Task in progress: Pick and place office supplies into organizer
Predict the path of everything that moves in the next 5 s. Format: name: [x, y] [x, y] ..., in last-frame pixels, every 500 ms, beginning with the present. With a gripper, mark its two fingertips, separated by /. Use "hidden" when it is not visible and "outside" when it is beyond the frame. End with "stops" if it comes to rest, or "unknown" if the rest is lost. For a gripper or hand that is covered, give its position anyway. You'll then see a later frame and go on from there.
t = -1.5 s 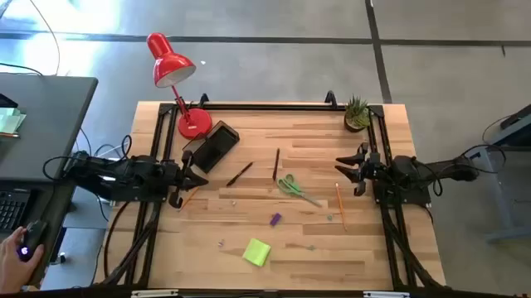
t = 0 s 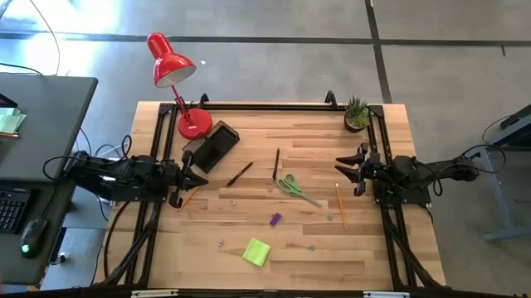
robot's left gripper: [208, 183]/[208, 183] [208, 183]/[208, 183] [208, 183]/[208, 183] [208, 183]/[208, 183] [209, 178]/[209, 178] [207, 167]/[207, 167] [212, 155]/[212, 155] [212, 161]/[212, 161] stops
robot's right gripper: [335, 166]/[335, 160] [334, 166]/[335, 160] [334, 166]/[335, 159] [337, 161]/[338, 154] [339, 156]/[340, 150] [338, 153]/[340, 147] [324, 157]/[327, 150] [298, 175]/[301, 165] [287, 185]/[288, 178] stops

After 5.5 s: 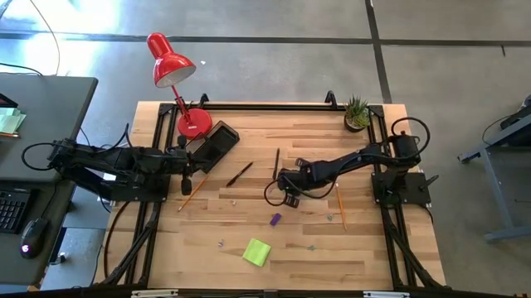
green scissors: hidden [280, 172] [255, 153] [223, 137] [196, 127] [195, 130] [196, 143] [192, 151] stops
robot's left gripper: [212, 163]/[212, 163] [212, 164]/[212, 164] [200, 160]/[200, 160] [187, 152]/[187, 152] [180, 155]/[180, 155] stops
robot's right gripper: [287, 185]/[288, 182] [278, 173]/[280, 170] [242, 149]/[243, 145] [210, 133]/[211, 129] [188, 125]/[189, 121] [189, 128]/[190, 124] [188, 134]/[191, 126] [190, 138]/[192, 130] [230, 159]/[228, 151] [236, 176]/[232, 170] [234, 182]/[230, 176]

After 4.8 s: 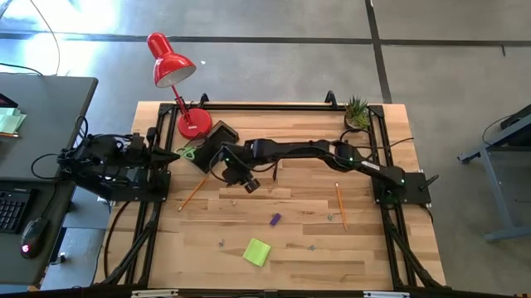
robot's left gripper: [181, 157]/[181, 157] [190, 159]/[190, 159] [207, 168]/[207, 168] [214, 188]/[214, 189] [217, 203]/[217, 203] [219, 201]/[219, 201] [224, 199]/[224, 199] [237, 198]/[234, 208] [244, 196]/[241, 204] [236, 200]/[233, 207] [235, 200]/[232, 207]
robot's right gripper: [234, 181]/[230, 175] [234, 179]/[231, 173] [264, 173]/[263, 166] [276, 174]/[274, 166] [279, 172]/[278, 164] [294, 163]/[295, 155] [304, 169]/[305, 162] [297, 169]/[298, 161] [296, 172]/[296, 164] [293, 175]/[293, 168] [292, 175]/[292, 167]

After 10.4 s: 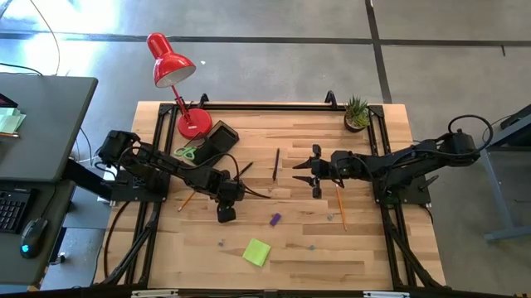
robot's left gripper: [232, 201]/[232, 202] [228, 198]/[228, 198] [214, 171]/[214, 171] [210, 162]/[210, 162] [210, 158]/[211, 161] [234, 177]/[235, 181] [247, 191]/[247, 195] [235, 202]/[234, 206] stops
robot's right gripper: [292, 176]/[292, 169] [292, 176]/[292, 169] [292, 176]/[292, 169] [293, 177]/[293, 169] [293, 177]/[293, 169] [293, 177]/[293, 170] [279, 186]/[278, 179] [268, 193]/[265, 187] stops

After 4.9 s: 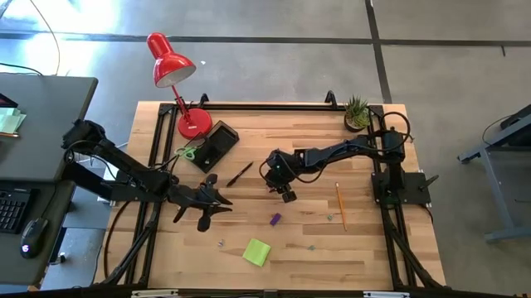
robot's left gripper: [232, 205]/[232, 210] [232, 205]/[231, 210] [231, 204]/[230, 208] [221, 197]/[220, 201] [216, 193]/[215, 198] stops
robot's right gripper: [270, 192]/[267, 186] [269, 191]/[268, 188] [257, 183]/[256, 180] [229, 158]/[228, 154] [212, 155]/[211, 152] [208, 152]/[207, 147] [238, 170]/[236, 164] [240, 177]/[237, 171] [240, 177]/[239, 175] [242, 173]/[242, 173] [237, 164]/[236, 162]

